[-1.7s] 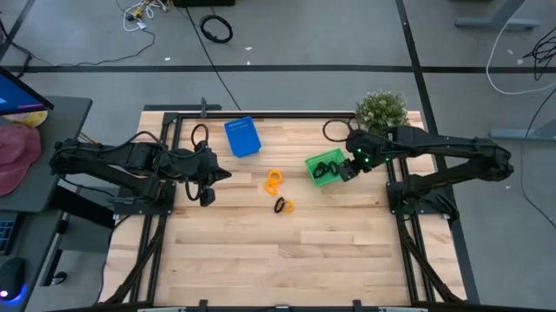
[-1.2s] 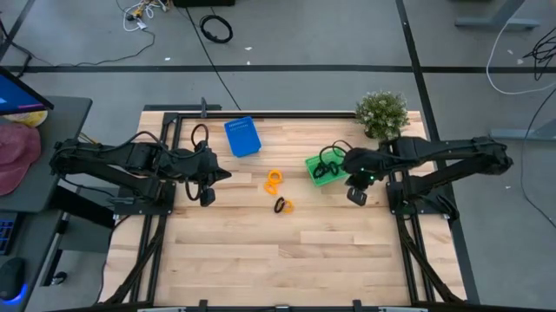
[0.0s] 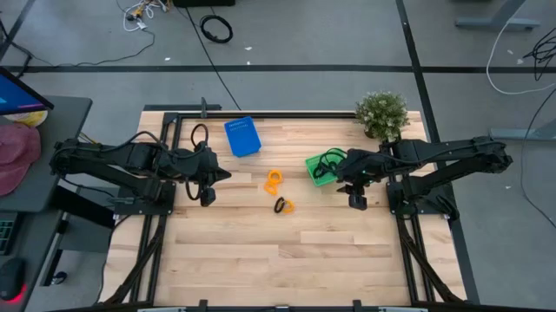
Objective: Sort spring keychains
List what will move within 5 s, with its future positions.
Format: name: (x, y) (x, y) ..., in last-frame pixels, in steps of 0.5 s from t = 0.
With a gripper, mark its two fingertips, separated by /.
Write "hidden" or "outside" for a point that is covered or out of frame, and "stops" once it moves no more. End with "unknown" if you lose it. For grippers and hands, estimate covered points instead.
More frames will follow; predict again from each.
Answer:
black spring keychain: (280, 205) (280, 205) (280, 205) (280, 205) hidden hidden hidden (277, 189) (265, 157) (263, 153) (269, 153)
robot's left gripper: (230, 175)/(231, 176) (239, 178)/(239, 178) (263, 189)/(264, 198) (276, 203)/(275, 214) (281, 207)/(280, 218) (279, 205)/(280, 215) (279, 207)/(279, 208) (280, 192)/(280, 192) (262, 162)/(262, 163) (257, 159)/(257, 159) (267, 157)/(267, 157)
robot's right gripper: (338, 191)/(338, 183) (333, 191)/(333, 182) (338, 194)/(338, 185) (337, 193)/(337, 184) (337, 193)/(337, 184) (337, 193)/(337, 184) (337, 193)/(337, 184) (337, 193)/(337, 184) (330, 191)/(331, 183) (309, 167)/(309, 158) (305, 152)/(304, 143)

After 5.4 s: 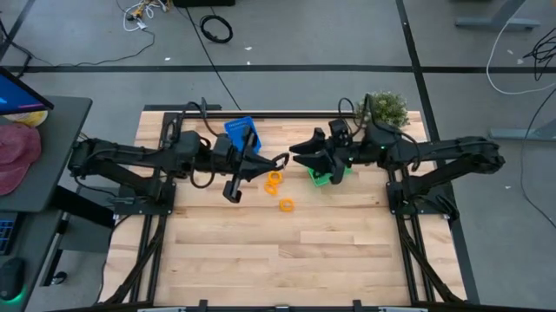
black spring keychain: (281, 161) (281, 162) (282, 161) (288, 161) (315, 159) (332, 159) hidden hidden hidden hidden (333, 168)
robot's left gripper: (276, 165)/(276, 165) (277, 166)/(277, 167) (278, 163)/(278, 164) (278, 158)/(277, 164) (267, 153)/(264, 170) (260, 140)/(261, 155) (259, 139)/(261, 153) (260, 143)/(262, 157) stops
robot's right gripper: (293, 159)/(290, 150) (288, 161)/(283, 150) (287, 162)/(286, 160) (291, 162)/(290, 161) (323, 159)/(323, 159) (334, 138)/(334, 137) (327, 123)/(327, 123) (332, 155)/(332, 155) (335, 165)/(336, 165) (332, 162)/(333, 162) (325, 168)/(337, 165)

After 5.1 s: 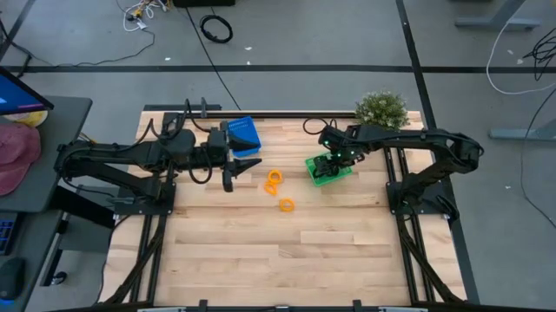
orange spring keychain: (286, 205) (286, 205) (286, 205) (286, 205) (286, 205) (286, 205) hidden hidden hidden (300, 186) (272, 169)
robot's left gripper: (260, 146)/(262, 160) (259, 150)/(261, 162) (258, 149)/(260, 160) (243, 144)/(245, 155) (228, 144)/(232, 154) (226, 147)/(230, 158) (226, 148)/(230, 158) (226, 148)/(230, 158) (226, 148)/(230, 158) (227, 148)/(230, 159) (235, 148)/(234, 160)
robot's right gripper: (324, 170)/(336, 166) (324, 165)/(328, 164) (321, 172)/(321, 172) (289, 178)/(289, 177) (287, 184)/(287, 183) (288, 205)/(285, 197) (289, 212)/(286, 204) (288, 213)/(286, 207) (296, 206)/(296, 206) (301, 191)/(301, 191) (273, 168)/(273, 168)

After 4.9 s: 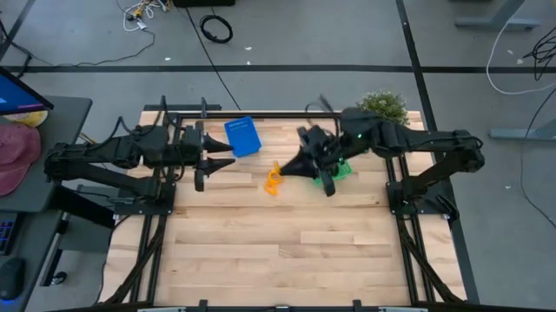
orange spring keychain: (277, 170) (259, 166) (255, 164) (255, 163) (249, 163) (231, 134) (218, 98) (218, 68) hidden hidden (244, 131)
robot's left gripper: (234, 148)/(235, 160) (240, 148)/(238, 160) (259, 159)/(256, 171) (260, 158)/(258, 165) (259, 158)/(258, 161) (231, 147)/(231, 149) (215, 94)/(217, 94) (214, 60)/(216, 60) (236, 97)/(237, 97) (241, 122)/(242, 122) (242, 128)/(243, 128)
robot's right gripper: (280, 173)/(280, 173) (260, 165)/(260, 165) (258, 168)/(258, 168) (258, 168)/(258, 168) (265, 170)/(261, 163) (301, 154)/(297, 143) (297, 146)/(295, 136) stops

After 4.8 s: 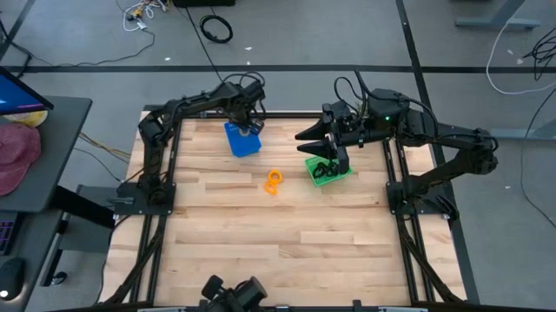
robot's left gripper: (242, 127)/(244, 128) (242, 127)/(246, 129) (248, 116)/(252, 120) (257, 102)/(257, 102) (260, 132)/(260, 132) (258, 164)/(258, 164) (260, 166)/(260, 167) (269, 159)/(269, 160) (284, 162)/(284, 162) (271, 167)/(276, 172) (262, 178)/(271, 185)

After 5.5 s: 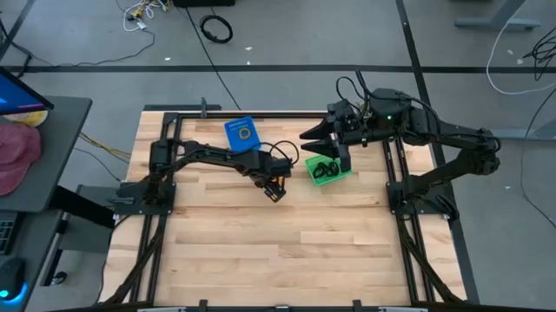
orange spring keychain: hidden hidden hidden (268, 161) (264, 159) (252, 144) (238, 126) (224, 108) hidden hidden hidden
robot's left gripper: (264, 182)/(271, 190) (264, 185)/(270, 192) (265, 190)/(265, 190) (264, 168)/(264, 168) (270, 152)/(270, 153) (229, 157)/(229, 158) (221, 128)/(221, 129) (220, 106)/(220, 107) (221, 83)/(221, 83) (231, 108)/(231, 108) (238, 135)/(239, 135)

